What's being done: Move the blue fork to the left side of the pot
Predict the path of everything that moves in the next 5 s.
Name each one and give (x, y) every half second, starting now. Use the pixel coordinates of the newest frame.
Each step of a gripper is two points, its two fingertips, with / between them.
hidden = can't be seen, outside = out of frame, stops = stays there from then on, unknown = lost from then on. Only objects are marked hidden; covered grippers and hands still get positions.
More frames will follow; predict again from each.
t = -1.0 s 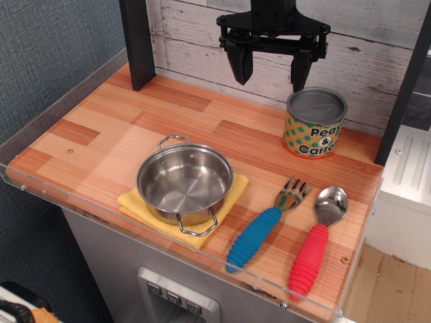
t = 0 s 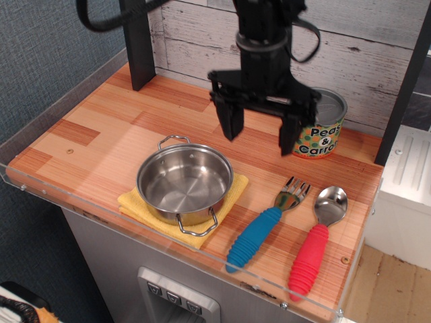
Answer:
blue-handled fork: (265, 225) (265, 225) (265, 225) (265, 225) (265, 225) (265, 224) (249, 207) (211, 166) (173, 124) (132, 124) (119, 133)
red-handled spoon: (317, 242) (317, 242) (317, 242) (319, 243) (322, 244) (325, 245) stops
black robot gripper: (230, 140)/(285, 155) (233, 171)/(286, 192) (234, 193)/(285, 219) (238, 202)/(283, 225) (244, 208)/(281, 227) (250, 214)/(279, 230) (238, 202)/(263, 214) (199, 163)/(224, 173) (160, 123)/(185, 132) (121, 123)/(143, 131) (110, 133)/(128, 141)

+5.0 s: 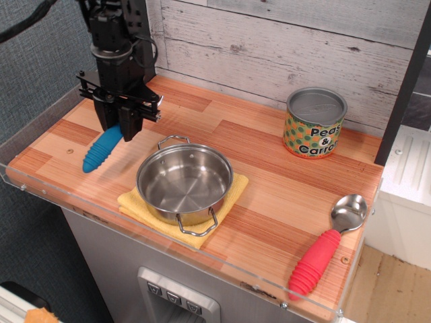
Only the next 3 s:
blue-handled fork: (119, 133) (116, 140) (114, 148) (112, 155) stops
black robot gripper: (110, 133)/(128, 141) (100, 132)/(126, 141) (90, 131)/(123, 142) (79, 131)/(121, 143) (84, 110)/(130, 122) (122, 90)/(173, 96) (154, 71)/(205, 74)

